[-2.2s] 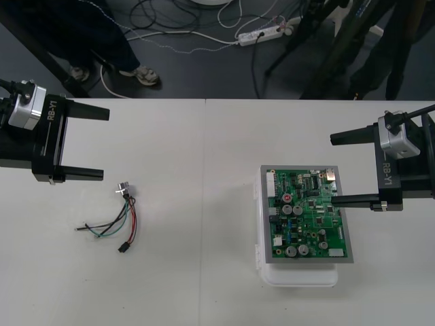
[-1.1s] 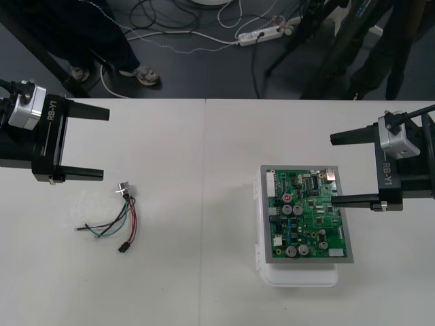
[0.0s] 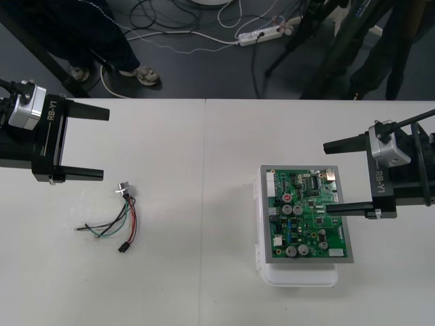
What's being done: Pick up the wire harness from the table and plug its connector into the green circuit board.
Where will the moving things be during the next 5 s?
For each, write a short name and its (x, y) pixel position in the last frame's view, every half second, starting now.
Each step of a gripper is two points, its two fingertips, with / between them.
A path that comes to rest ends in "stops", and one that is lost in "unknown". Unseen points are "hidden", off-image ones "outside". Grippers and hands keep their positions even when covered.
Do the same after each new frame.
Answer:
robot's left gripper: (100, 174)/(107, 122) (99, 184)/(106, 133) (96, 185)/(101, 136) (82, 198)/(101, 149) (69, 202)/(101, 167) (87, 185)/(120, 164) (101, 179)/(135, 172) (105, 184)/(138, 182) (96, 186)/(127, 180) (103, 192)/(133, 185) (108, 195)/(138, 187)
robot's right gripper: (326, 203)/(324, 150) (325, 205)/(322, 151) (314, 207)/(311, 153) (309, 217)/(306, 160) (283, 227)/(283, 170) (250, 243)/(254, 185) (239, 252)/(243, 194) (233, 257)/(237, 200) (228, 255)/(231, 197) (224, 243)/(230, 185) (223, 240)/(230, 182)

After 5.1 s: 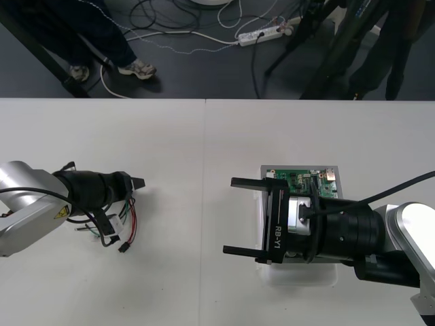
wire harness: (114, 219) (114, 219) (114, 219) (115, 218) (117, 215) (123, 217) (113, 214) (104, 211) (97, 204) (104, 180) (118, 165)
robot's left gripper: (108, 195)/(138, 187) (109, 193)/(138, 187) (116, 190)/(129, 188) (117, 189)/(127, 188) (119, 186)/(129, 185) (123, 188)/(132, 185) (120, 179)/(129, 174) (111, 181)/(120, 173) (95, 181)/(104, 170) (106, 156)/(111, 141) (122, 150)/(125, 133)
robot's right gripper: (223, 241)/(230, 182) (225, 253)/(225, 193) (233, 253)/(227, 194) (230, 239)/(230, 182) (230, 239)/(229, 182) (230, 239)/(229, 182) (230, 238)/(230, 181) (232, 236)/(232, 179) stops

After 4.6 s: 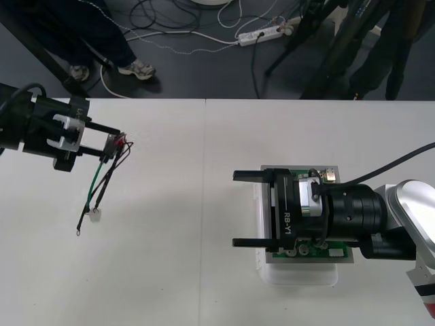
wire harness: (105, 175) (122, 162) (138, 150) (152, 138) (166, 142) (187, 153) (205, 146) (223, 139) (241, 132) (252, 136) (257, 137)
robot's left gripper: (110, 156)/(115, 140) (127, 149)/(130, 132) (151, 149)/(153, 131) (171, 146)/(172, 129) (180, 152)/(180, 136) (190, 158)/(190, 143) (213, 150)/(211, 135) (225, 135)/(221, 121) (229, 132)/(225, 117) (241, 137)/(237, 122) (237, 135)/(234, 120)
robot's right gripper: (232, 234)/(233, 176) (233, 234)/(233, 176) (233, 233)/(233, 174) (233, 231)/(234, 173) (233, 230)/(234, 172) (234, 229)/(235, 169) (235, 227)/(237, 167) (239, 227)/(240, 167) (243, 222)/(243, 165) (259, 212)/(262, 156) (276, 195)/(283, 147)

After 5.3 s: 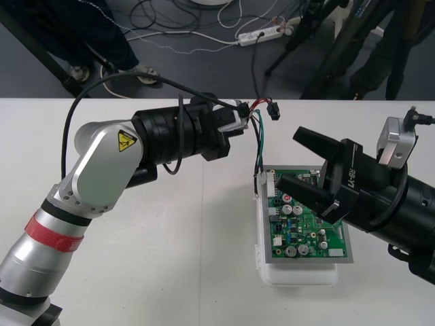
wire harness: (257, 137) (264, 137) (271, 135) (277, 134) (283, 132) (290, 130) (293, 129) stops
robot's left gripper: (237, 134)/(234, 120) (242, 133)/(238, 119) (246, 131)/(243, 117) (250, 129)/(246, 115) (251, 128)/(247, 114) (257, 127)/(253, 112) stops
robot's right gripper: (279, 173)/(294, 132) (289, 132)/(315, 110) (280, 136)/(316, 117) (268, 135)/(305, 120) (279, 126)/(317, 116) (288, 109)/(327, 104) (293, 104)/(332, 102) (298, 103)/(336, 104) (300, 102)/(337, 103) (300, 99)/(335, 100) (305, 97)/(330, 98)

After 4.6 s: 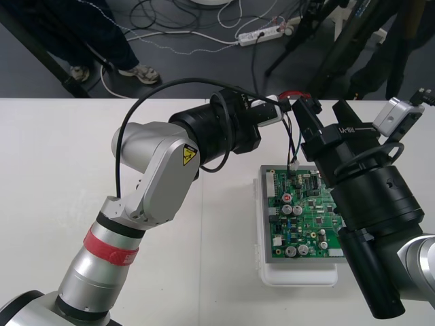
wire harness: (294, 127) (295, 127) (296, 126) (297, 127) (301, 128) (302, 130) (301, 130) (299, 130) (297, 131) (293, 132) (287, 134)
robot's left gripper: (258, 124)/(254, 110) (258, 123)/(254, 109) (258, 123)/(254, 109) (258, 123)/(254, 109) (262, 135)/(248, 94) (262, 136)/(247, 95) (263, 135)/(248, 94) (272, 130)/(255, 85) (257, 142)/(242, 92) (240, 155)/(229, 100) (217, 165)/(212, 110)
robot's right gripper: (300, 98)/(335, 99) (308, 97)/(327, 98) (315, 97)/(320, 98) (315, 98)/(320, 98) (315, 98)/(319, 98) (315, 98)/(319, 98) (313, 98)/(318, 98) (313, 98)/(318, 98) (310, 99)/(315, 99) (308, 99)/(312, 99) (301, 102)/(305, 101)

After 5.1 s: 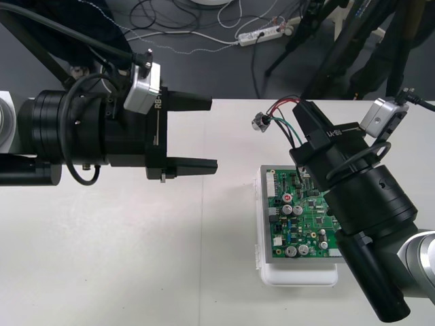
wire harness: (285, 134) (258, 139) (251, 151) (250, 169) (245, 179) (238, 178) (233, 167) (230, 163) stops
robot's left gripper: (212, 169)/(209, 113) (208, 181)/(211, 121) (207, 181)/(214, 118) (207, 182)/(214, 114) (207, 182)/(214, 114) (207, 182)/(215, 113) (208, 183)/(217, 115) (211, 180)/(221, 116) (211, 178)/(221, 118) (213, 175)/(224, 114) (216, 177)/(225, 115)
robot's right gripper: (299, 102)/(303, 102) (272, 107)/(276, 106) (272, 121)/(275, 118) (266, 143)/(268, 138) (255, 158)/(255, 151) (251, 148)/(250, 141) (245, 140)/(245, 133) (241, 141)/(241, 133) stops

